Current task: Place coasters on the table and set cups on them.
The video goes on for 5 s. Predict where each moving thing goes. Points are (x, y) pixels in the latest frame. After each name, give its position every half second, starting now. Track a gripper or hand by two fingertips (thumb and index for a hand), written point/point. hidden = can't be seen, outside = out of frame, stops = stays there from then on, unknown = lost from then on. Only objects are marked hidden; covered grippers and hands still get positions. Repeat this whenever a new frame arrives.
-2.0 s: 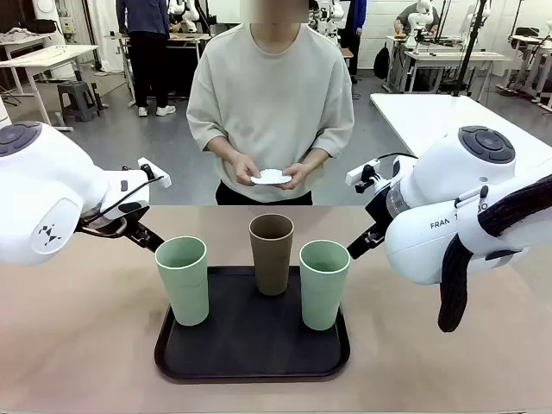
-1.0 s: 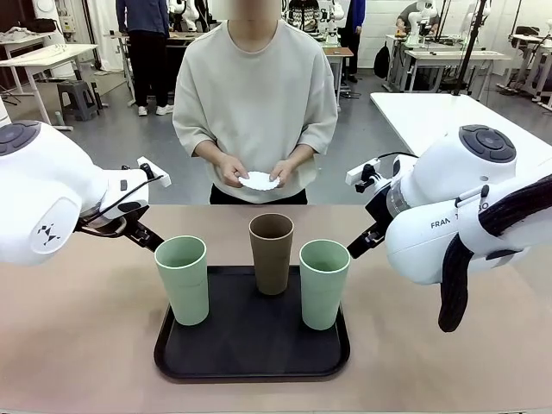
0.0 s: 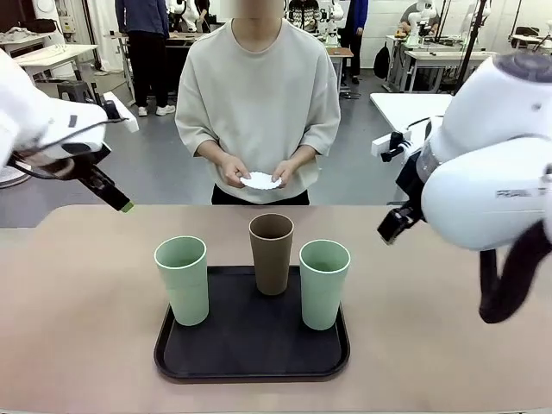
white paper coaster: (260, 180) (259, 180) (257, 179) (257, 179) (257, 179) (256, 180) (255, 181) (254, 182) (130, 223) (97, 244) (97, 245)
white paper coaster: (261, 181) (260, 181) (259, 180) (259, 180) (259, 179) (260, 180) (262, 182) (264, 183) (271, 184) (275, 185) (267, 183)
hand on the left: (249, 178)/(245, 185) (248, 178)/(244, 185) (247, 177)/(242, 184) (246, 177)/(242, 184) (245, 177)/(242, 184) (243, 177)/(241, 184) (240, 177)/(241, 184) (237, 177)/(241, 184) (125, 216)/(118, 213) (93, 237)/(85, 231) (184, 203)/(179, 207)
robot's left gripper: (129, 208)/(103, 182) (92, 241)/(65, 219) (89, 241)/(62, 218) (73, 207)/(54, 223) outside outside outside stops
robot's right gripper: (419, 218)/(384, 238) (478, 252)/(433, 280) (478, 255)/(433, 282) (470, 263)/(446, 254) (520, 239)/(527, 191) (550, 253)/outside outside stops

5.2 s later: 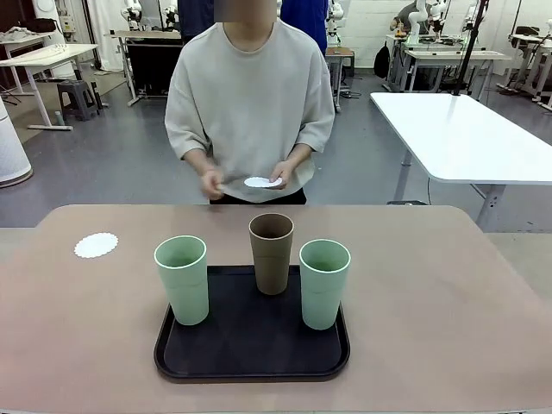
white paper coaster: (263, 182) (254, 181) (246, 180) (249, 181) (257, 180) (263, 181) (265, 181) stops
hand on the left: (220, 189)/(217, 197) (228, 185)/(226, 192) (236, 180)/(235, 187) (239, 180)/(238, 187) (247, 179)/(245, 187) (253, 180)/(251, 187) (255, 180)/(254, 187) stops
hand on the right: (271, 179)/(272, 188) (262, 179)/(263, 188) (253, 179)/(255, 187) (256, 180)/(259, 187) (264, 179)/(267, 186) (271, 180)/(273, 187) (274, 180)/(275, 187) (276, 179)/(276, 185) stops
robot's left gripper: outside outside outside (55, 187)/(33, 192) (86, 232)/(77, 220) (80, 261)/(80, 238) (76, 260)/(76, 238) (111, 255)/(116, 223) (112, 258)/(126, 227) (105, 264)/(132, 235) (102, 265)/(130, 237)

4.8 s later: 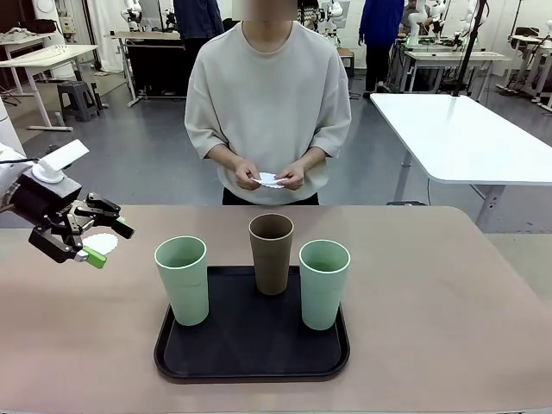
robot's left gripper: (104, 264)/(131, 236) (103, 263)/(129, 234) (114, 271)/(135, 240) (121, 278)/(141, 247) (140, 279)/(159, 251) (152, 283)/(172, 255) (160, 286)/(181, 258) (164, 292)/(188, 264) (159, 300)/(188, 273) (164, 305)/(194, 277) (171, 305)/(199, 278)

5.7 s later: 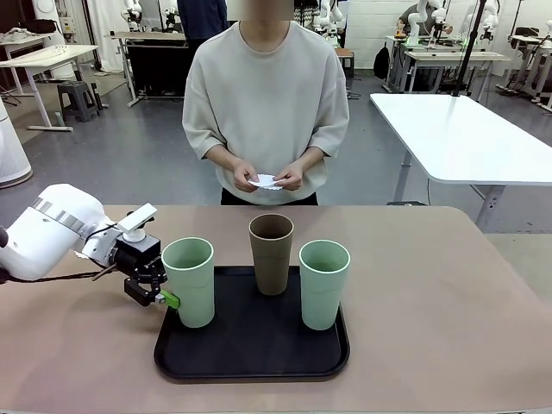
light green cup: (190, 281) (192, 281) (195, 280) (164, 246) (131, 207) (103, 171) (96, 169) (68, 163) (21, 163) (18, 165) (27, 174)
robot's left gripper: (180, 305)/(208, 278) (194, 303)/(211, 287) (192, 304)/(212, 285) (174, 292)/(201, 269) (126, 234)/(152, 209) (98, 191)/(123, 173) (98, 194)/(123, 175) (64, 183)/(92, 165) (12, 184)/(37, 166) (14, 185)/(38, 167) (24, 193)/(48, 175)

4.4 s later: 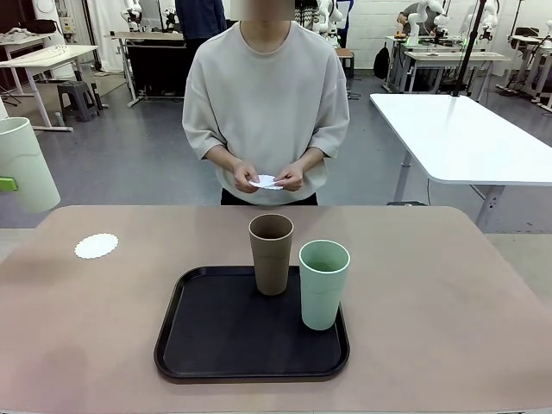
light green cup: (18, 164) (19, 168) (59, 195) (65, 201) (81, 206) (81, 206) (81, 207) (81, 210) (81, 214) stops
robot's left gripper: (15, 184)/(39, 166) (18, 189)/(42, 171) (56, 211)/(76, 195) (64, 217)/(81, 201) (80, 222)/(95, 205) (80, 222)/(94, 205) (80, 223)/(95, 206) (80, 226)/(95, 209) (80, 230)/(96, 213) (81, 232)/(97, 215) (81, 235)/(97, 218)

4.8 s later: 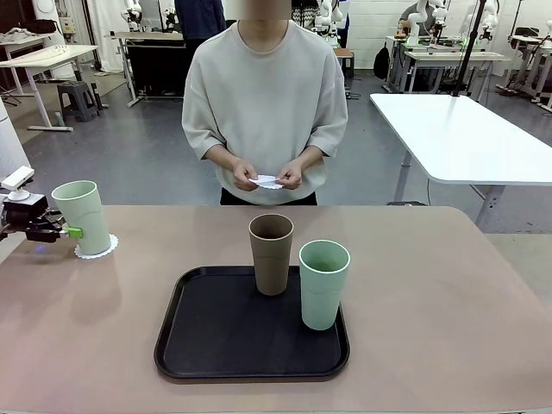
robot's left gripper: (81, 233)/(97, 216) (80, 236)/(97, 219) (78, 237)/(97, 218) (77, 241)/(98, 221) (72, 243)/(94, 223) (66, 242)/(88, 222) (47, 237)/(69, 217) (5, 221)/(36, 201) (8, 210)/(30, 189) (16, 200)/(19, 182) (16, 203)/(16, 184)

